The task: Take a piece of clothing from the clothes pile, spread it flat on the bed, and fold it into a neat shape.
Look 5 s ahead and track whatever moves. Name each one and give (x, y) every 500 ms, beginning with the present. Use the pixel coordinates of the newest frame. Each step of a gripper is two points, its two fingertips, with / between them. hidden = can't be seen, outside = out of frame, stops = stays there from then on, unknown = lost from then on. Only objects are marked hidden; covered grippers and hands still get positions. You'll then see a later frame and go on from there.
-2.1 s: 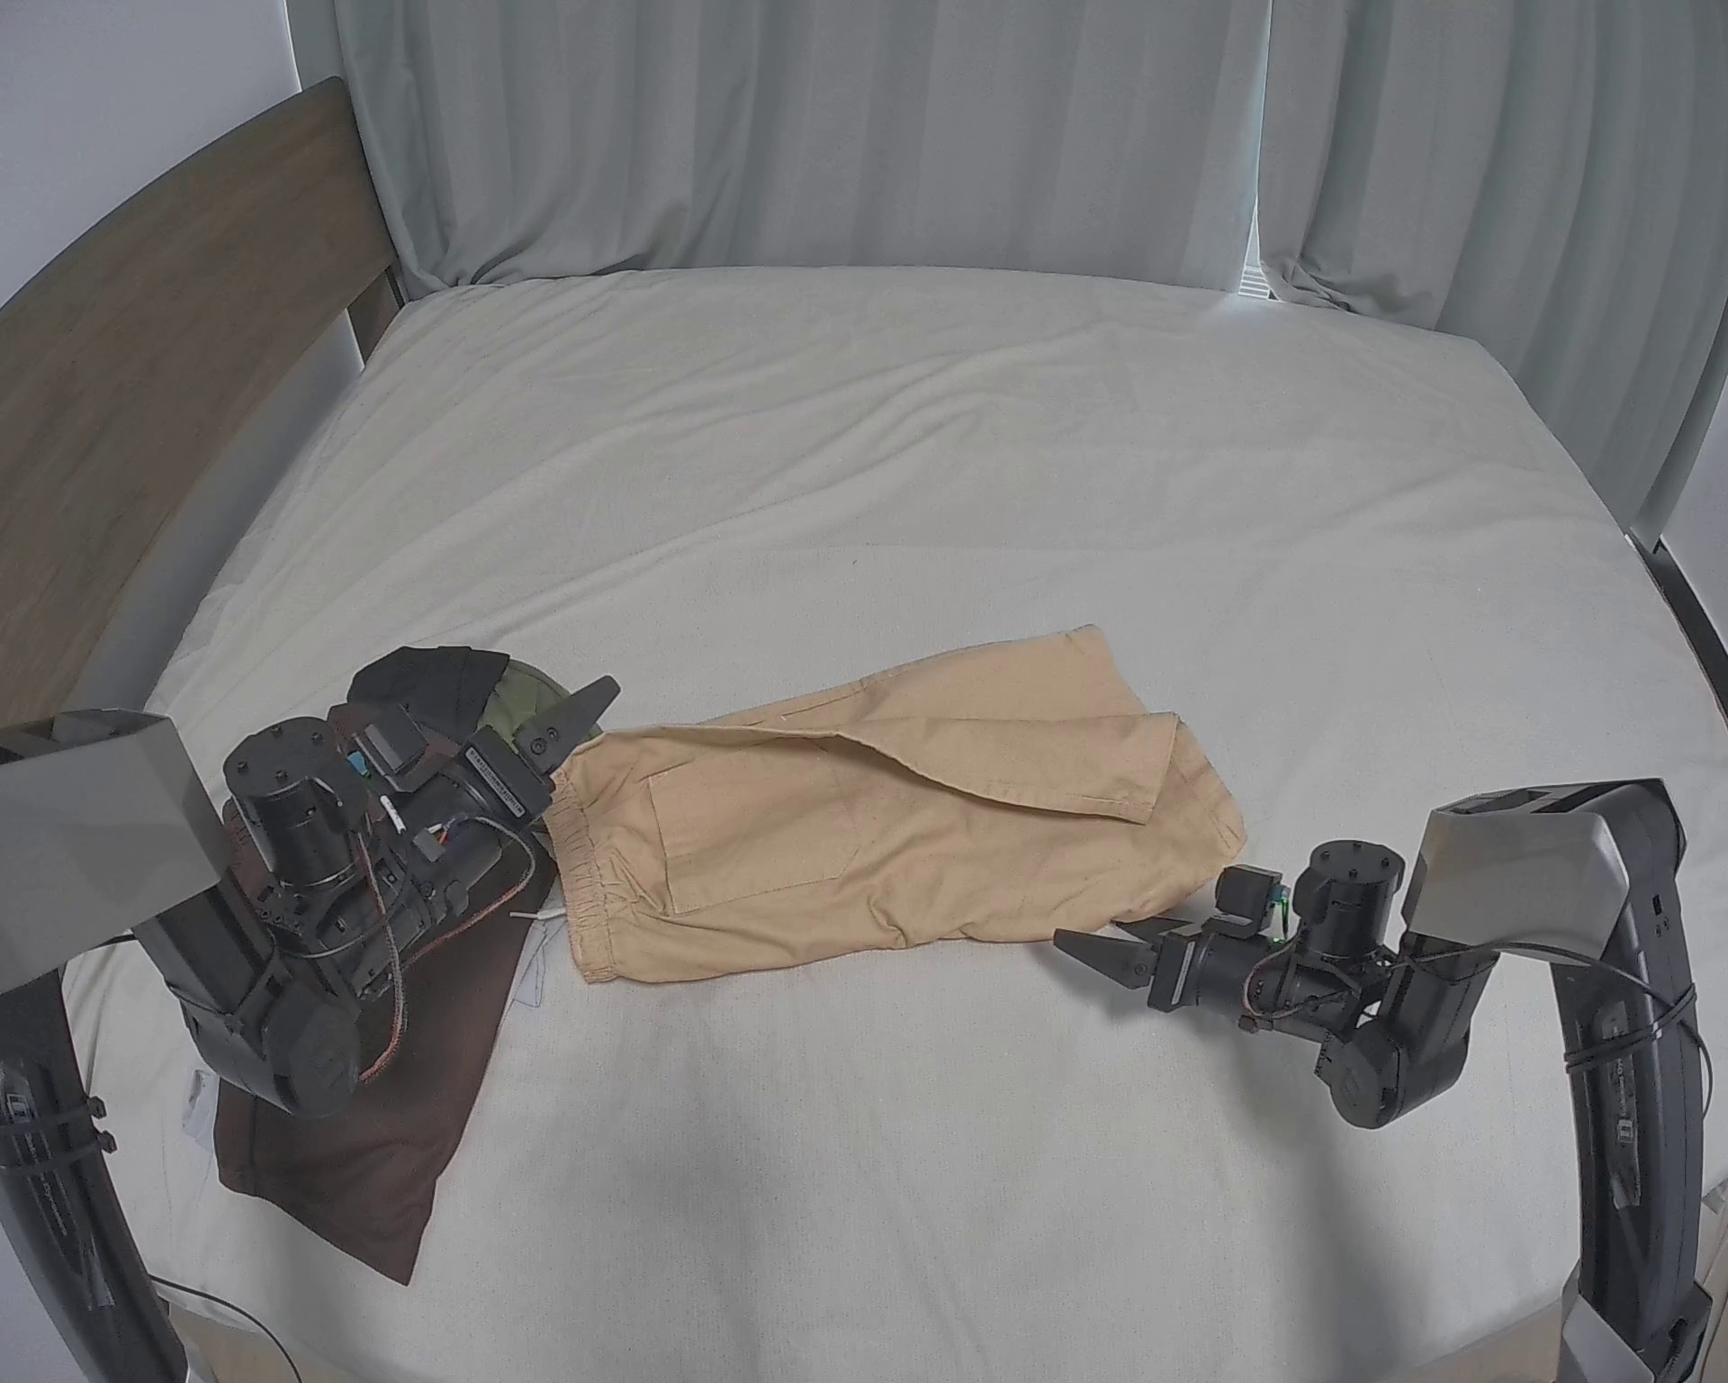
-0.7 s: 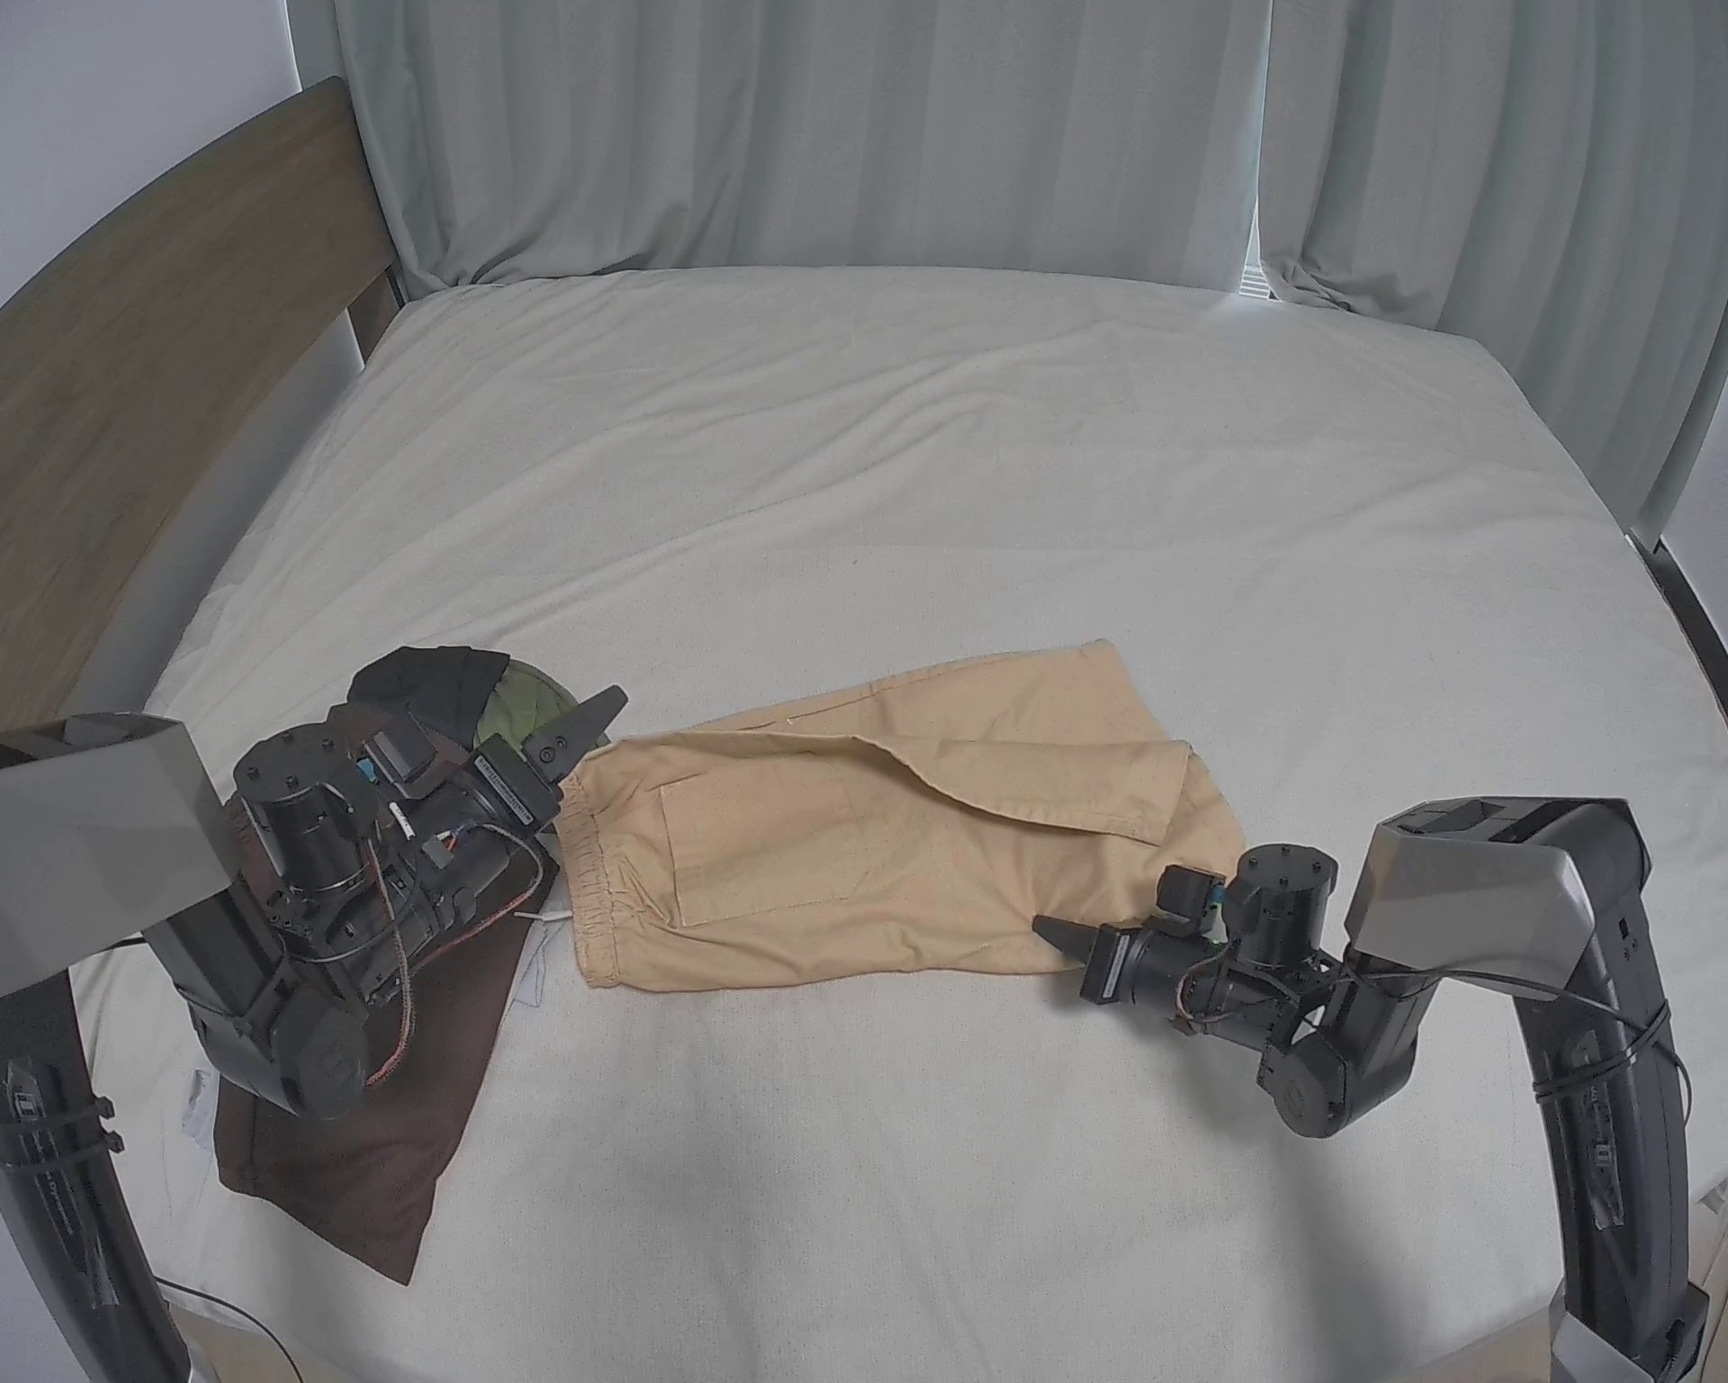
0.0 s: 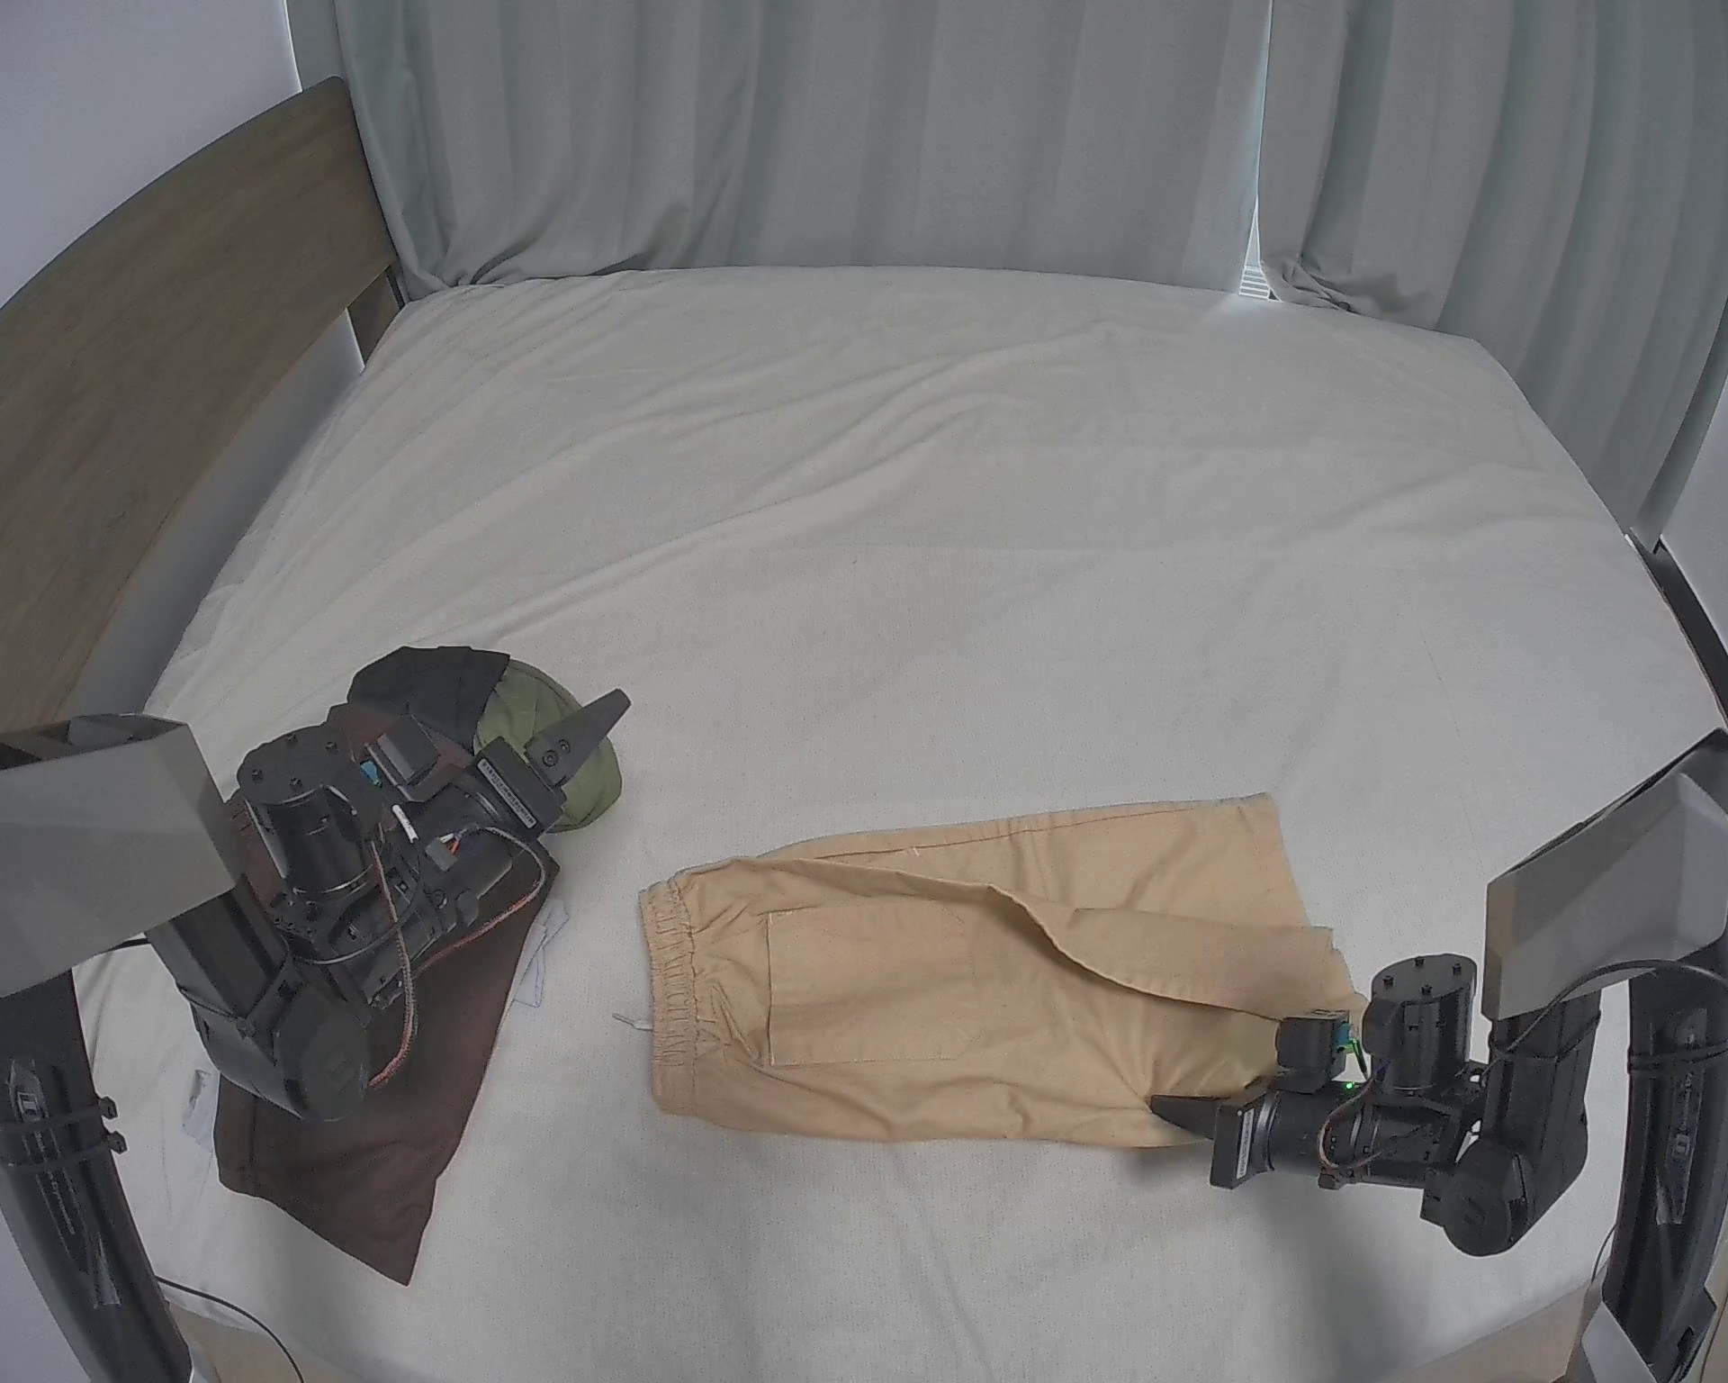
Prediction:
robot's left gripper: (558, 766)/(624, 707) (556, 762)/(622, 703) (557, 761)/(622, 702) (556, 761)/(622, 701) (556, 762)/(622, 702) (557, 764)/(623, 705) (556, 765)/(622, 706) (557, 768)/(623, 709) (564, 810)/(640, 772) (558, 914)/(634, 894) (583, 995)/(662, 979)
robot's right gripper: (1155, 1101)/(1161, 1098) (1104, 1221)/(1189, 1171) (1050, 1259)/(1133, 1187) (1118, 1141)/(1203, 1107) (1150, 1088)/(1233, 1071) (1153, 981)/(1234, 968) (1151, 813)/(1229, 828) (1184, 746)/(1262, 768) (1195, 833)/(1278, 826) (1222, 861)/(1298, 837) (1228, 873)/(1305, 847)

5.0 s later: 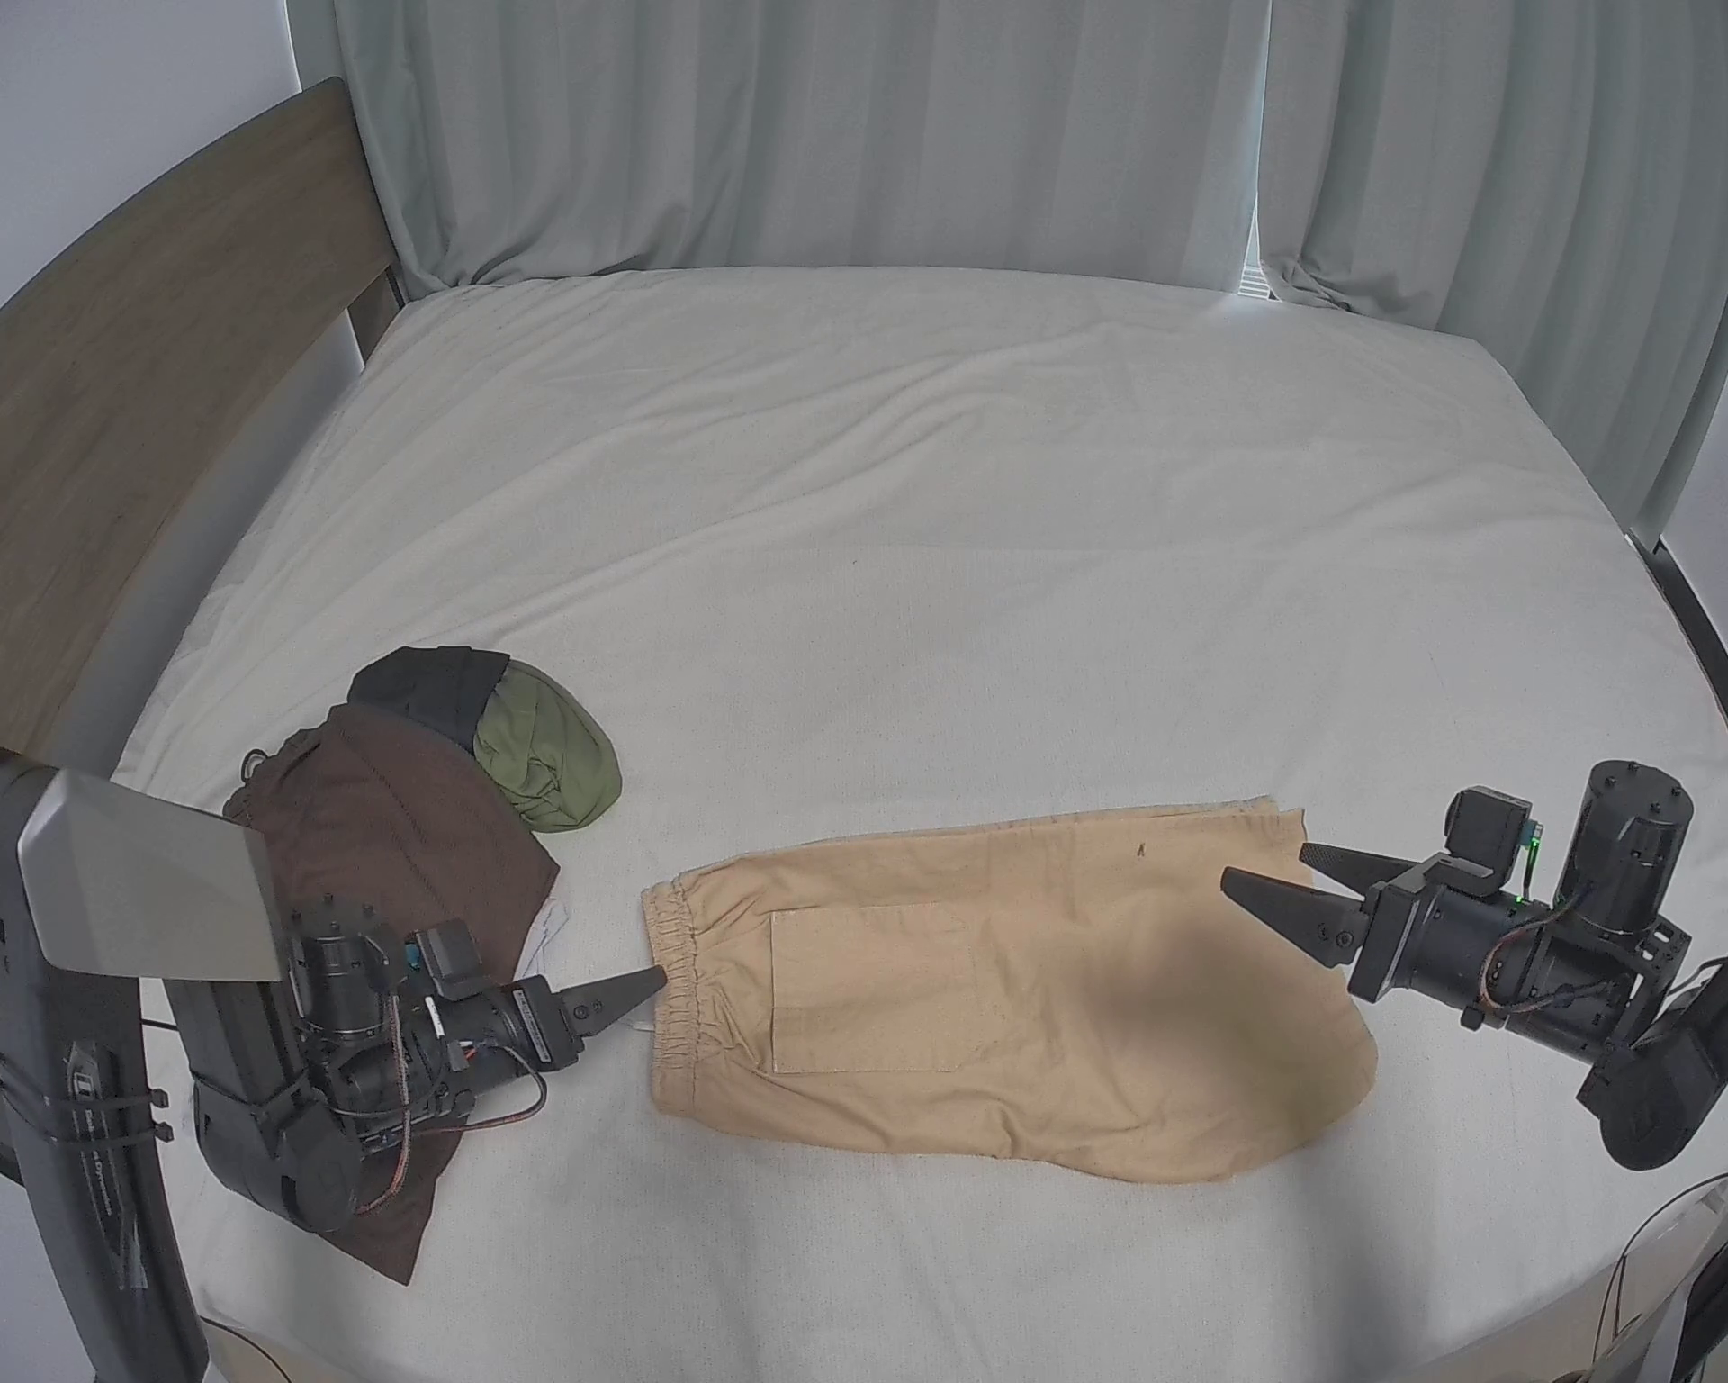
tan shorts: (1021, 994) (1021, 994) (1021, 994) (1021, 994) (1021, 994) (1016, 997) (994, 996) (972, 994) (929, 989) (859, 986) (807, 986)
robot's left gripper: (583, 995)/(662, 979) (626, 1046)/(710, 1033) (670, 1056)/(758, 1046) (696, 1043)/(780, 1018) (696, 1038)/(780, 1012) (723, 1028)/(734, 1025) (676, 1003)/(687, 999) (658, 982)/(669, 978) (617, 968)/(629, 964) (541, 958)/(552, 955) (489, 954)/(498, 950)
robot's right gripper: (1228, 873)/(1305, 847) (1229, 874)/(1305, 848) (1226, 880)/(1303, 853) (1226, 882)/(1302, 855) (1221, 889)/(1299, 862) (1217, 904)/(1295, 875) (1215, 926)/(1293, 896) (1171, 965)/(1251, 921) (1125, 1027)/(1207, 977) stops

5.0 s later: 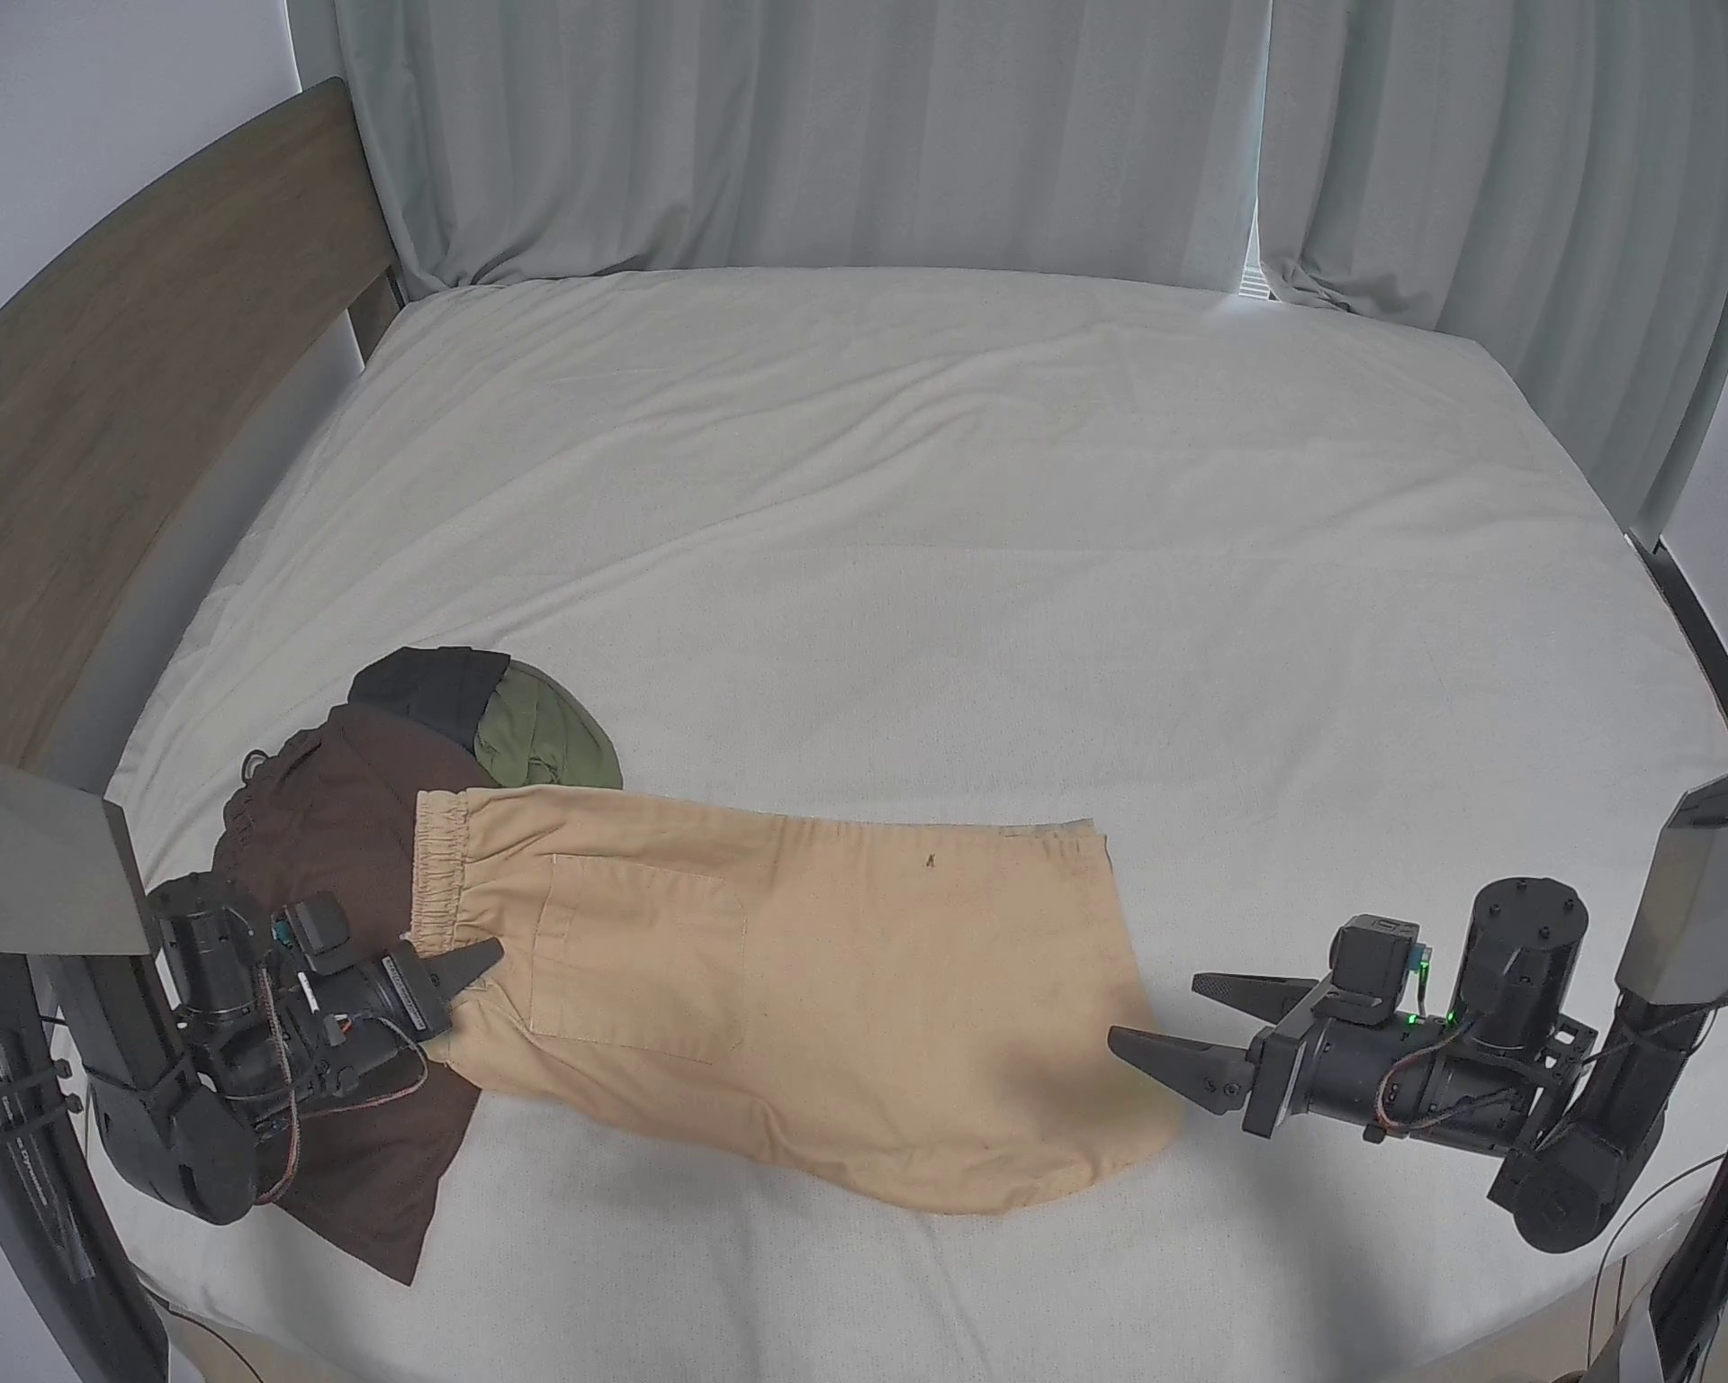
tan shorts: (807, 986) (851, 985) (894, 983) (929, 991) (956, 1005) (968, 1006) (975, 1011) stops
robot's left gripper: (489, 954)/(498, 950) (588, 931)/(598, 927) (704, 904)/(716, 902) (795, 921)/(808, 919) (882, 943)/(895, 943) (965, 951)/(978, 950) (997, 972)/(1010, 972) (976, 976)/(1023, 976) (900, 954)/(1004, 963) (753, 899)/(864, 921) (575, 842)/(681, 897)
robot's right gripper: (1114, 1031)/(1197, 978) (1114, 1018)/(1197, 966) (1120, 995)/(1203, 946) (1167, 936)/(1248, 901) (1187, 919)/(1267, 888) (1191, 913)/(1270, 885) (1194, 907)/(1273, 880) (1194, 906)/(1273, 879) (1191, 912)/(1270, 884) (1178, 928)/(1258, 897) (1163, 938)/(1244, 904)

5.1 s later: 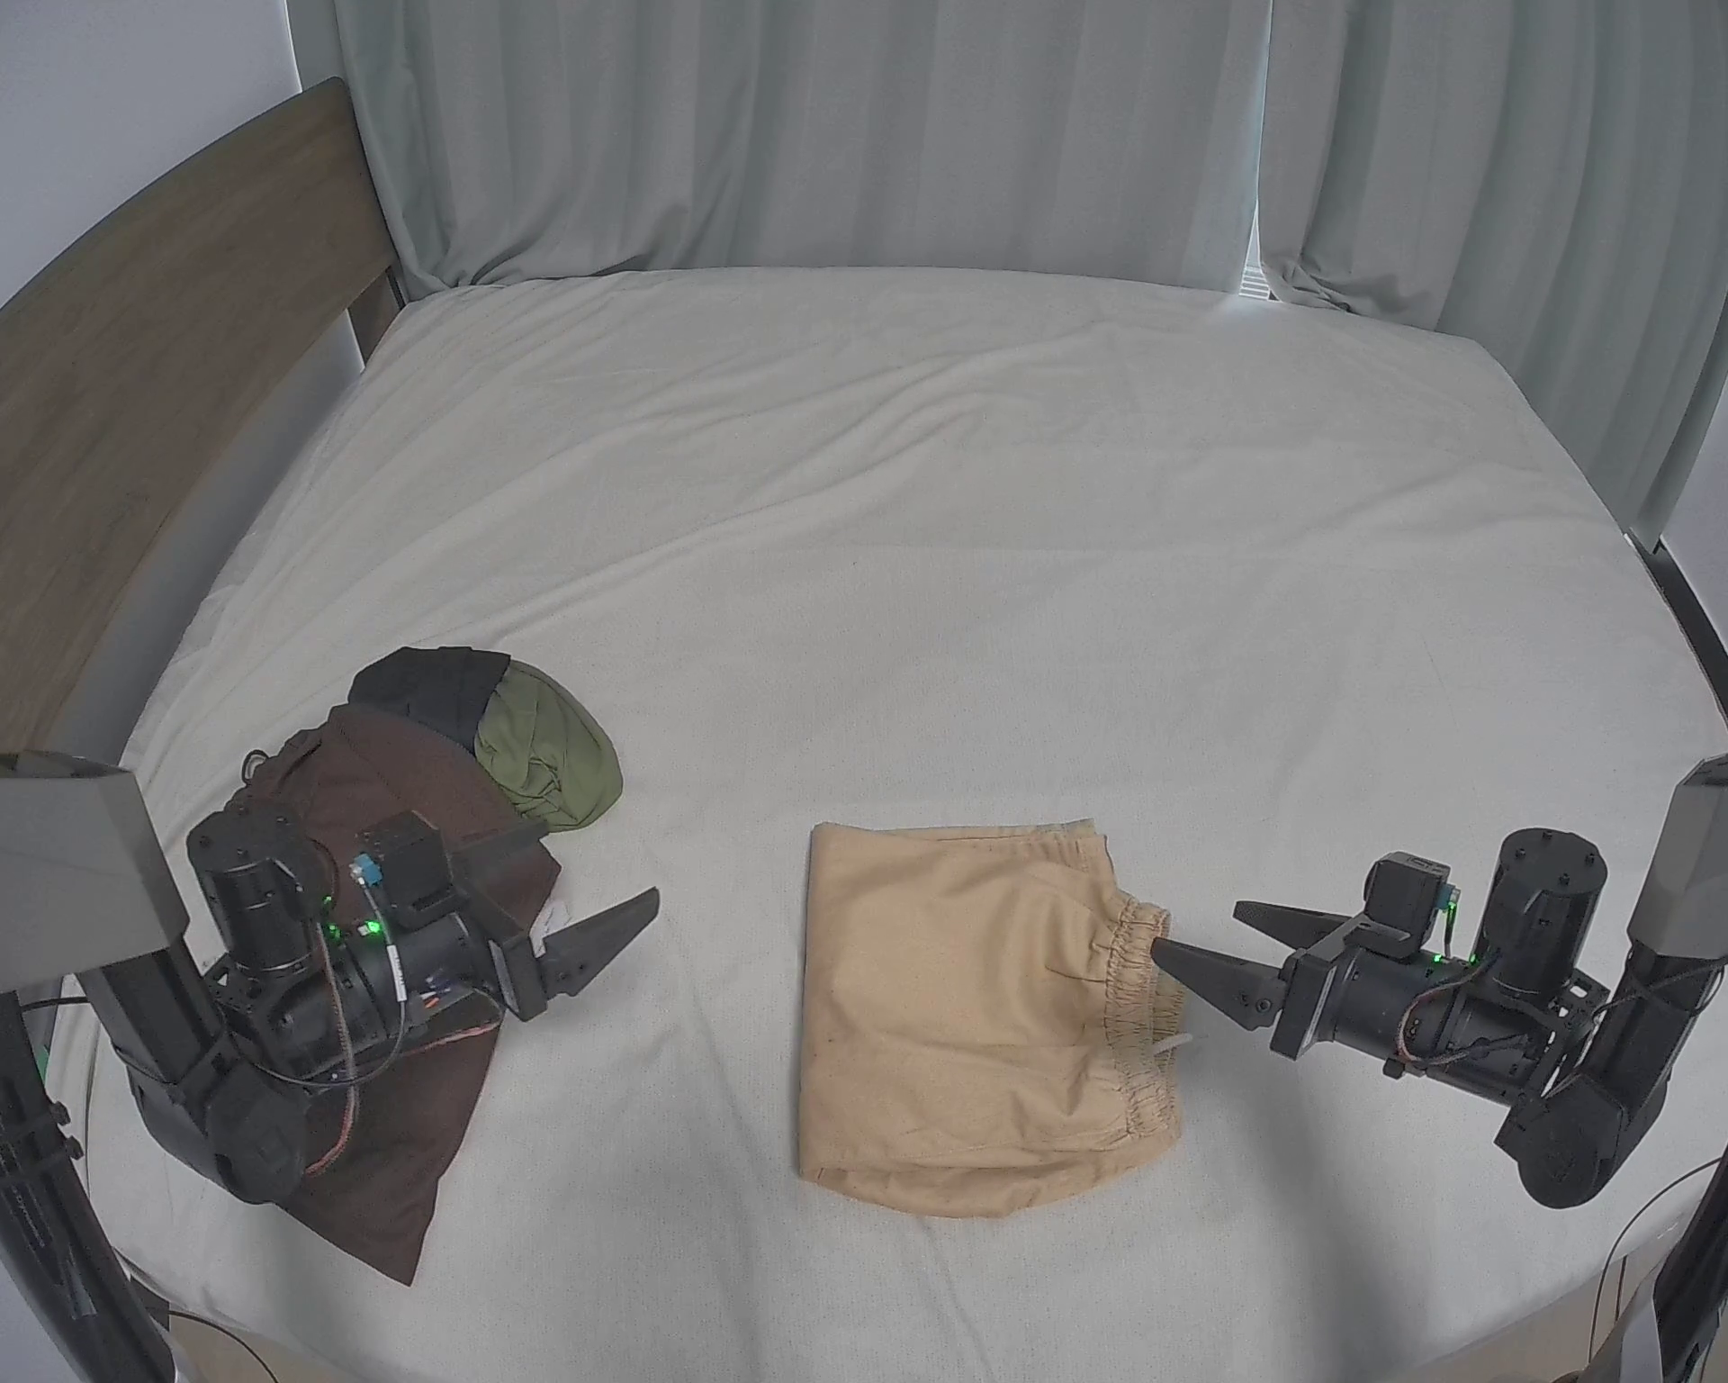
tan shorts: (980, 1018) (980, 1018) (980, 1018) (980, 1018) (980, 1018) (980, 1018) (980, 1018) (978, 1017) (974, 1012) (959, 1005) (949, 999)
robot's left gripper: (549, 831)/(654, 901) (459, 854)/(539, 959) (439, 876)/(516, 982) (439, 886)/(517, 995) (439, 891)/(517, 1000) (440, 895)/(518, 1004) (443, 906)/(520, 1015) stops
robot's right gripper: (1158, 942)/(1239, 905) (1141, 1019)/(1224, 974) (1121, 1090)/(1207, 1055) (1105, 1107)/(1190, 1087) (1091, 1105)/(1174, 1097) (1058, 1081)/(1136, 1092) (1040, 1075)/(1118, 1086) (1063, 1085)/(1089, 1088) (1063, 1081)/(1080, 1083) (1032, 1049)/(1049, 1049) (1019, 1010)/(1035, 1007)

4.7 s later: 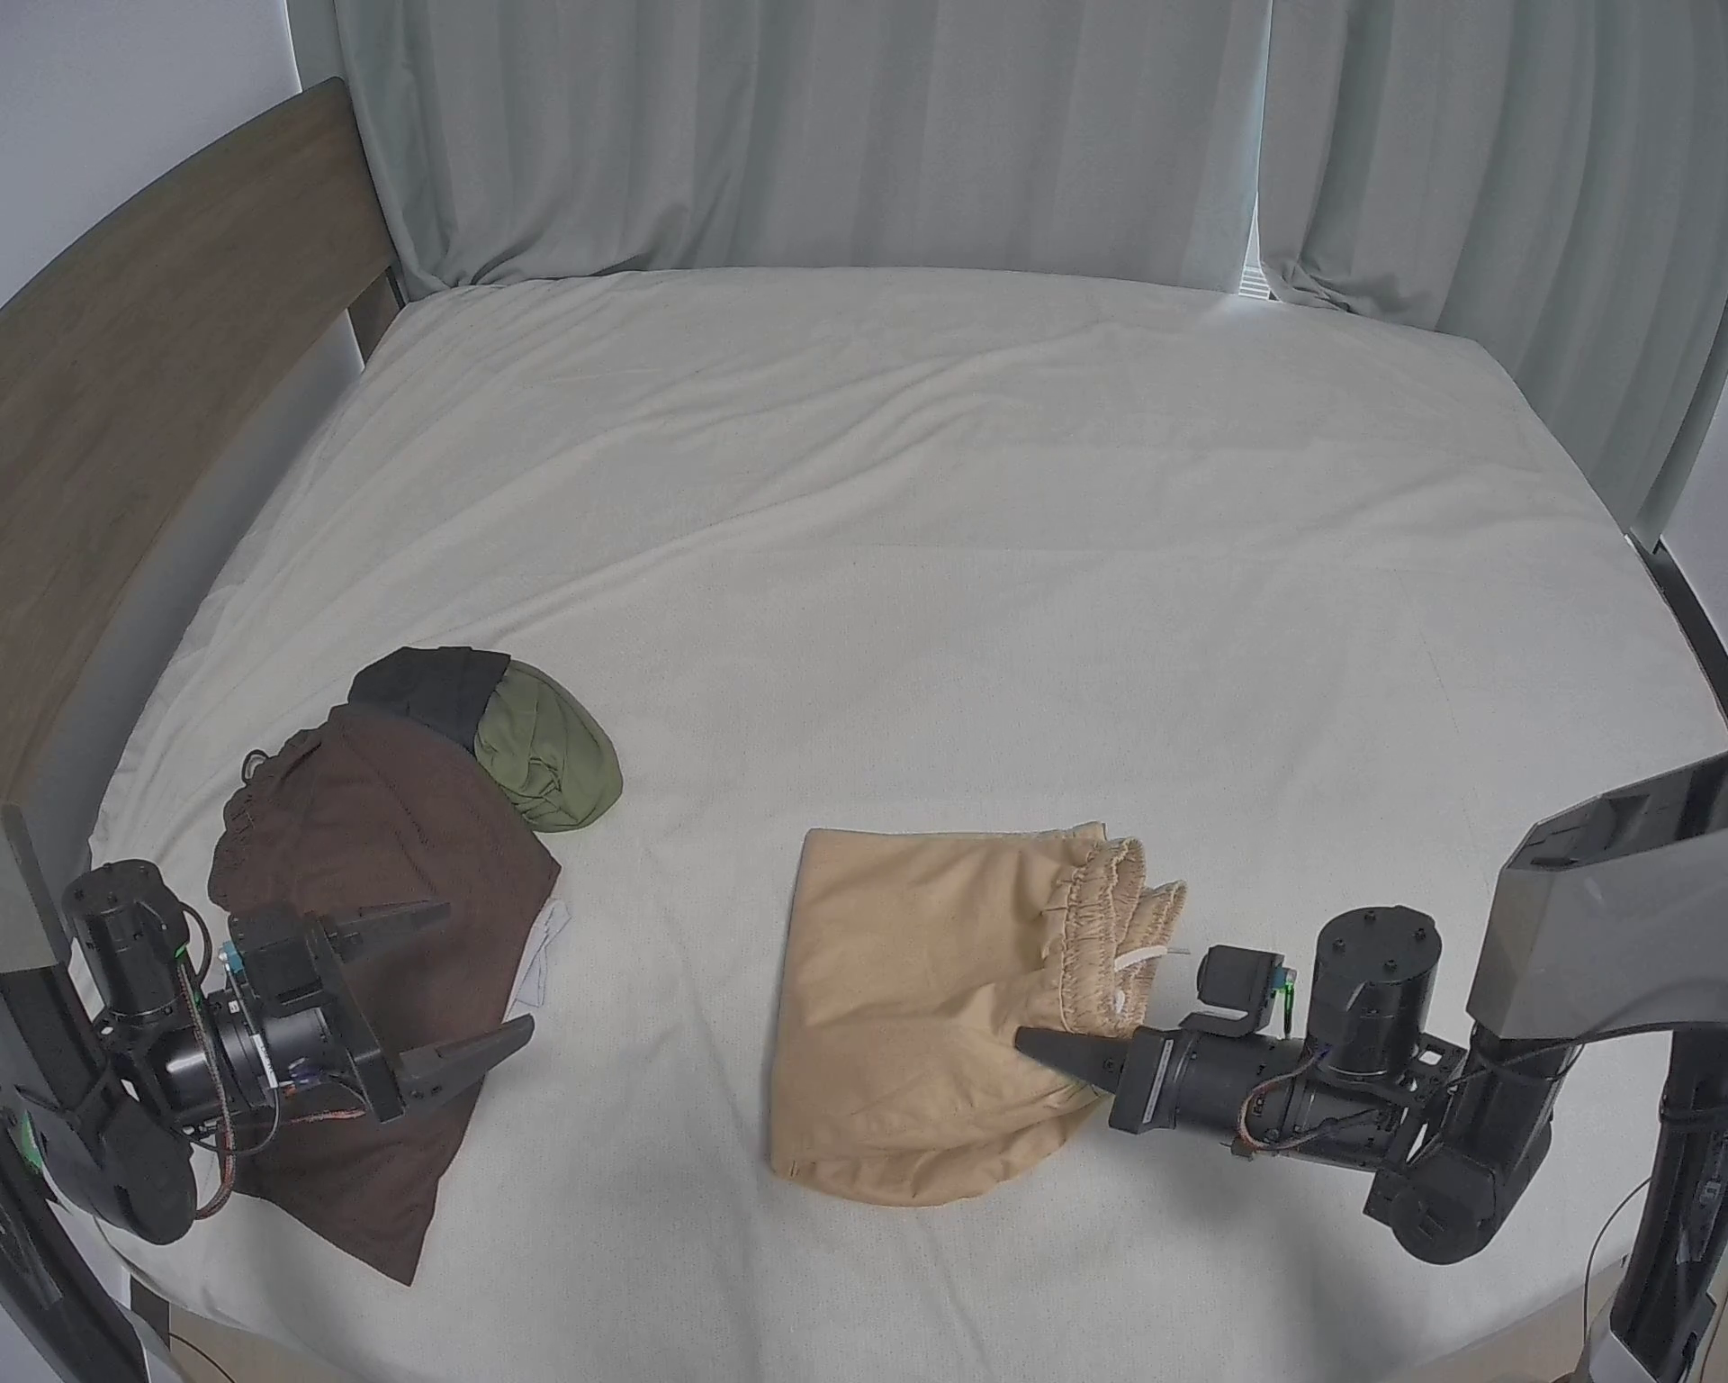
tan shorts: (950, 1002) (948, 997) (945, 986) (937, 954) (929, 867) (921, 770) (915, 722) (913, 691) (915, 673) (914, 639) (908, 575)
robot's left gripper: (449, 912)/(527, 1024) (448, 915)/(525, 1028) (448, 915)/(525, 1029) (448, 918)/(526, 1033) (450, 929)/(527, 1045) (450, 943)/(527, 1058) (451, 945)/(528, 1060) (453, 949)/(530, 1063) (456, 962)/(533, 1074) (460, 970)/(535, 1081) (463, 977)/(538, 1089)
robot's right gripper: (1021, 1030)/(1038, 1030) (1021, 998)/(1037, 996) (1018, 972)/(1034, 970) (1005, 910)/(1017, 906) (997, 802)/(1008, 800) (983, 698)/(993, 698) (974, 655)/(984, 657) (971, 587)/(981, 592) (963, 574)/(974, 581) (954, 568)/(965, 574) (955, 488)/(965, 495)

